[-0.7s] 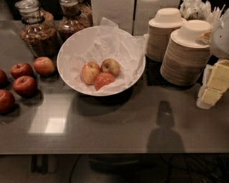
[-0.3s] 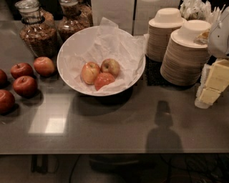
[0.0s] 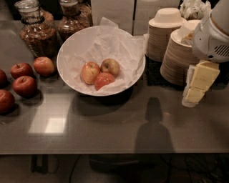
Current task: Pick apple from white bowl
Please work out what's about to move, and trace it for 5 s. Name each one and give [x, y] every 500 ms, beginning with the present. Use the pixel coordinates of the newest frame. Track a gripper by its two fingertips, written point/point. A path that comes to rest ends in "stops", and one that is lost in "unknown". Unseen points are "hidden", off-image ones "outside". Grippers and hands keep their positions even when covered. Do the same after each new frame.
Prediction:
robot gripper: [188, 105]/[182, 42] [187, 103]/[181, 41] [171, 94]/[169, 31] [157, 81]/[154, 12] [134, 80]/[128, 14] [116, 83]/[108, 22] [112, 80]/[107, 19] [104, 74]/[102, 16] [93, 70]/[94, 18] [86, 72]/[90, 26] [85, 79]/[92, 36]

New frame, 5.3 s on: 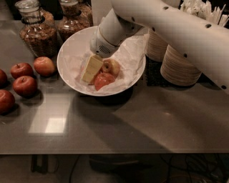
yellow-red apple: [91, 73] [91, 73] [91, 73] [91, 73] [91, 73] [91, 72] [91, 72] [91, 71] [91, 71] [90, 72] [88, 66]
robot gripper: [84, 83]/[92, 42] [83, 87]/[90, 48] [86, 89]/[93, 51] [87, 89]/[93, 53] [83, 86]/[87, 54] [85, 87]/[89, 55] [85, 85]/[89, 59] [84, 83]/[88, 63] [84, 83]/[89, 64] [83, 83]/[87, 63] [82, 77]/[86, 56]

